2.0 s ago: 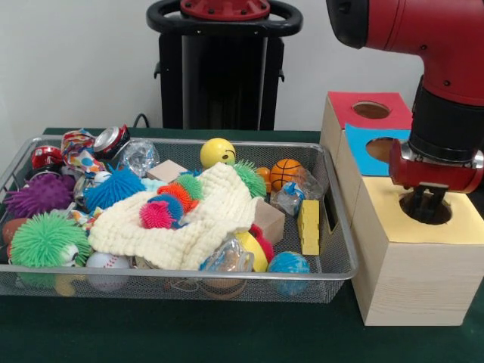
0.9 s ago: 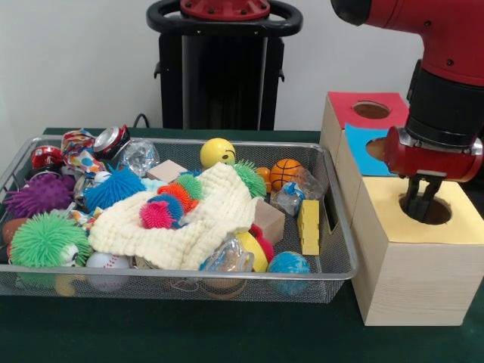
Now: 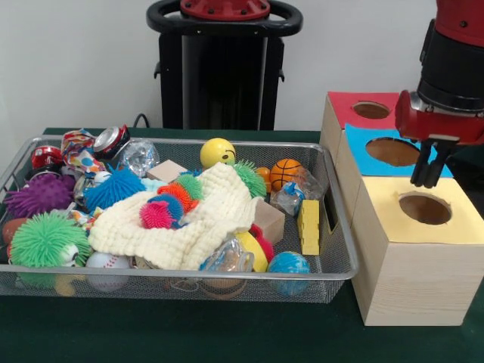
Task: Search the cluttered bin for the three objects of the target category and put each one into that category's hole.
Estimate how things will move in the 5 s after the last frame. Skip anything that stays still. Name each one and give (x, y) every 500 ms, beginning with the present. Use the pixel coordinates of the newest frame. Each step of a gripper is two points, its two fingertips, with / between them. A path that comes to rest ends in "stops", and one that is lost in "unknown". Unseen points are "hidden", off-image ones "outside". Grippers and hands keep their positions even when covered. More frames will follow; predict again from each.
gripper: (417, 186)/(417, 186) (397, 169)/(397, 169) (323, 155)/(323, 155) (227, 126)/(227, 126) (170, 122)/(170, 122) (139, 138)/(139, 138) (116, 157)/(116, 157) (95, 173)/(95, 173) (83, 195)/(83, 195) (92, 209)/(84, 208) (107, 214)/(76, 210)

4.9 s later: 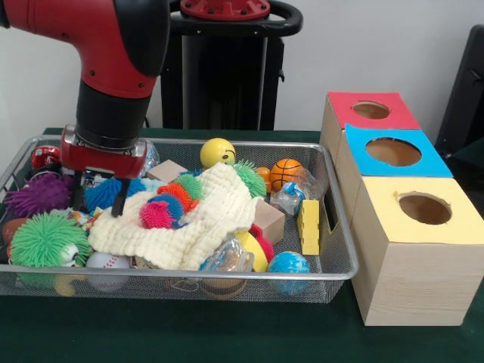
blue spiky ball: (115, 192) (115, 192) (115, 192) (115, 192) (115, 192) (115, 192) (115, 192) (115, 192) (119, 193) (121, 193) (126, 192)
gripper: (107, 214)/(76, 210) (112, 212)/(81, 209) (105, 207)/(73, 203) (100, 205)/(68, 200) (85, 205)/(53, 200) (64, 200)/(34, 194) (52, 204)/(23, 198) (63, 206)/(35, 202) (86, 213)/(59, 210) (88, 219)/(61, 216) (92, 213)/(63, 210)

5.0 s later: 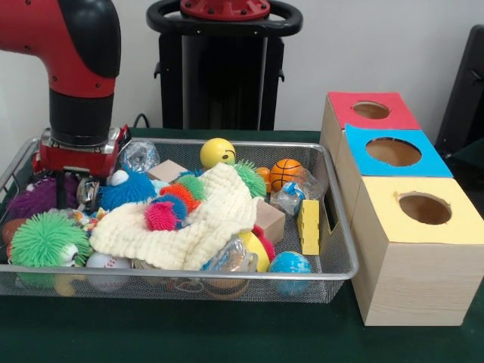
crumpled polka-dot paper: (92, 224) (93, 225) (94, 227) (94, 229) (94, 229) (94, 230) (95, 233) (99, 234) (97, 230) stops
blue spiky ball: (126, 192) (127, 192) (124, 194) (113, 198) (110, 198) (105, 200) (93, 204) (85, 205) stops
gripper: (92, 213)/(63, 210) (96, 212)/(66, 210) (98, 215)/(68, 213) (101, 225)/(70, 223) (97, 229)/(67, 227) (78, 230)/(78, 230) (86, 234)/(86, 234) (93, 234)/(93, 234) (115, 225)/(115, 225) (142, 211)/(142, 211) (139, 207)/(139, 207)

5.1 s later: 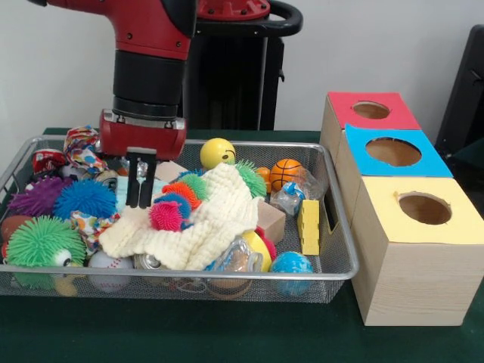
crumpled polka-dot paper: (95, 228) (95, 228) (95, 228) (95, 228) (95, 228) (96, 228) (100, 229) (108, 228) (118, 226) (125, 226) (132, 227)
blue spiky ball: (85, 203) (85, 203) (85, 203) (85, 203) (86, 203) (89, 205) (93, 207) (93, 209) (93, 211) (94, 213) (92, 216)
cream cloth: (186, 222) (186, 222) (186, 222) (186, 222) (186, 222) (187, 222) (192, 221) (200, 220) (206, 220) stops
gripper: (132, 206)/(132, 206) (123, 200)/(101, 198) (108, 196)/(76, 195) (104, 203)/(73, 206) (87, 216)/(56, 219) (98, 230)/(71, 235) (101, 236)/(73, 242) (109, 234)/(81, 240) (122, 233)/(92, 240) (130, 234)/(100, 241) (119, 238)/(119, 238)

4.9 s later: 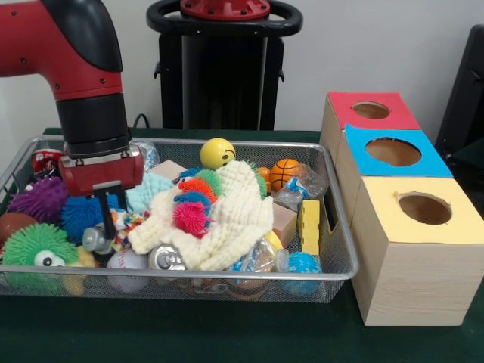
crumpled polka-dot paper: (131, 227) (137, 226) (163, 207) (189, 167) (210, 129) (276, 119) (346, 122) (369, 130) (381, 146) (407, 163) (434, 177)
cream cloth: (209, 219) (210, 219) (222, 217) stops
gripper: (117, 238)/(117, 238) (123, 237)/(123, 237) (146, 214)/(146, 214) (175, 175)/(175, 175) (178, 135)/(178, 135) (240, 122)/(240, 122) (331, 129)/(331, 129) (352, 137)/(352, 137) (355, 152)/(355, 152) (390, 171)/(390, 171) (425, 183)/(425, 183)

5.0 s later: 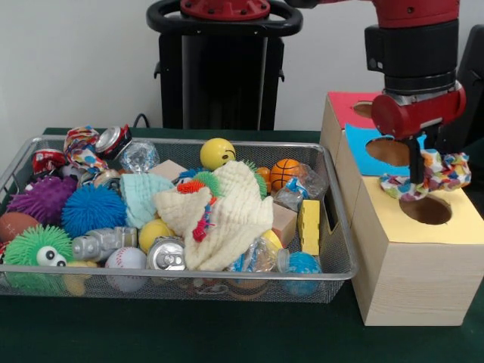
crumpled polka-dot paper: (431, 175) (456, 195) (453, 204) (432, 208) (418, 210) (410, 210) (410, 209) (418, 208) (430, 204) (433, 199) (433, 197)
gripper: (419, 180)/(419, 180) (438, 197)/(438, 197) (435, 213)/(435, 213) (406, 215)/(406, 215) (392, 218)/(392, 218) (380, 216)/(380, 216) (379, 216)/(379, 216) (385, 216)/(385, 216) (402, 212)/(402, 212) (405, 205)/(405, 205) (405, 201)/(405, 201)

